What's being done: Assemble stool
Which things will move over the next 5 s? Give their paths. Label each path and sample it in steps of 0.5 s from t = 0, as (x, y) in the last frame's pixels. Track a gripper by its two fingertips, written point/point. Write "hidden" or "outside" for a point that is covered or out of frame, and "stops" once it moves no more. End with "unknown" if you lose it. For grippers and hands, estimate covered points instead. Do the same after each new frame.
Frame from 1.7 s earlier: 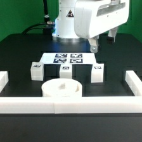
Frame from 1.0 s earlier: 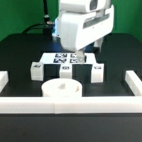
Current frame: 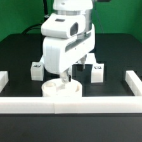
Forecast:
round white stool seat: (62, 90) (62, 90) (62, 90) (63, 89) (66, 89) (79, 90) (99, 90) (110, 90) (113, 90) (110, 90) (109, 90)
gripper: (67, 82)/(78, 72) (68, 86)/(79, 76) (68, 92)/(79, 81) (70, 90)/(76, 84) (71, 90)/(76, 84) (86, 90)/(90, 85) (110, 91)/(114, 86) (119, 91)/(123, 85) (120, 91)/(124, 85) (115, 90)/(124, 79) (108, 73)/(117, 63)

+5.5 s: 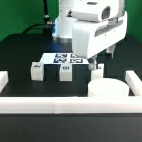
white tagged stool leg: (97, 73) (97, 73) (97, 73) (97, 73) (97, 73) (97, 73) (97, 73) hidden hidden hidden (103, 59)
gripper: (95, 69)/(107, 60) (86, 70)/(105, 65) (84, 71)/(108, 68) (84, 71)/(108, 71) (85, 71)/(108, 71) (85, 70)/(108, 70) (85, 71)/(107, 71) (85, 74)/(107, 74) (91, 74)/(102, 74) (94, 58)/(106, 57) (96, 64)/(109, 63)

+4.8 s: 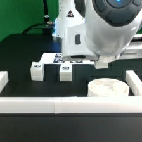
white tagged stool leg: (101, 61) (105, 57) (110, 59) (115, 61) (121, 63) (122, 65) (122, 67) (122, 69) (120, 70) (119, 70) (119, 70)
gripper: (95, 60)/(107, 60) (98, 57)/(111, 56) (102, 56)/(116, 55) (108, 57)/(122, 56) (116, 59)/(130, 57) (116, 60)/(130, 58) (114, 63)/(128, 62) (115, 66)/(128, 64) (114, 66)/(129, 64) (107, 67)/(134, 63) (108, 59)/(136, 55)

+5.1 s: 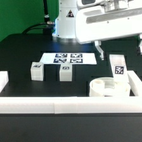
round white stool seat: (110, 89) (110, 89) (110, 89) (110, 89) (110, 89) (110, 89) (110, 89) (111, 89) (114, 89) (116, 89) (116, 88)
white tagged stool leg: (119, 70) (119, 70) (119, 70) (119, 70) (119, 70) (119, 70) (119, 70) (121, 70) (124, 70) (127, 69) (128, 70)
gripper: (107, 59)/(136, 56) (104, 62)/(131, 59) (105, 62)/(132, 57) (108, 63)/(129, 57) (117, 67)/(127, 59) (121, 67)/(123, 60) (121, 67)/(121, 61) (121, 66)/(122, 62) (118, 66)/(127, 63) (121, 65)/(134, 63) (121, 64)/(135, 64)

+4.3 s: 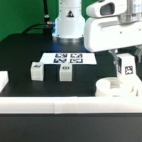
white tagged stool leg: (126, 69) (128, 70) (129, 70) (131, 70) stops
gripper: (120, 65)/(133, 63) (121, 65)/(135, 64) (121, 64)/(134, 65) (127, 63)/(136, 66) (124, 61)/(138, 65) (122, 57)/outside (124, 59)/outside (126, 60)/outside (136, 59)/outside (140, 60)/outside outside/(134, 56)

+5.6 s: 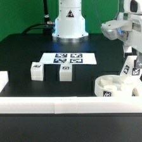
white tagged stool leg: (132, 70) (132, 70) (131, 70) (131, 70) (130, 71) (128, 71) (125, 71) stops
gripper: (138, 67)/(128, 60) (135, 66)/(130, 62) (131, 66)/(132, 62) (128, 66)/(135, 62) (124, 65)/(136, 63) (121, 65)/(135, 64) (120, 64)/(133, 65) (124, 63)/(133, 66) (123, 61)/(136, 66) (121, 54)/outside (120, 53)/outside

